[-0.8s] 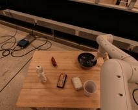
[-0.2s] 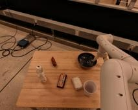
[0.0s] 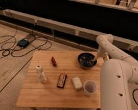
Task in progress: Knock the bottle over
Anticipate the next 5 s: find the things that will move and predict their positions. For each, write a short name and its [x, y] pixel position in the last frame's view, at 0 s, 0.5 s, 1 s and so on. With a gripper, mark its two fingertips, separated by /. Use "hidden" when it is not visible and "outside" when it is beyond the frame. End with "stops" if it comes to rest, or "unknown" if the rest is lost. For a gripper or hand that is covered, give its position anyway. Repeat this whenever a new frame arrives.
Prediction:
robot's right gripper: [106, 65]/[93, 63] [106, 65]/[93, 63] [106, 65]/[93, 63] [106, 64]/[93, 62] [99, 60]/[86, 60] [90, 64]/[77, 66] [81, 68]/[67, 73] [72, 72]/[59, 80] [61, 72]/[48, 82] [54, 73]/[40, 84] [47, 71]/[34, 82]

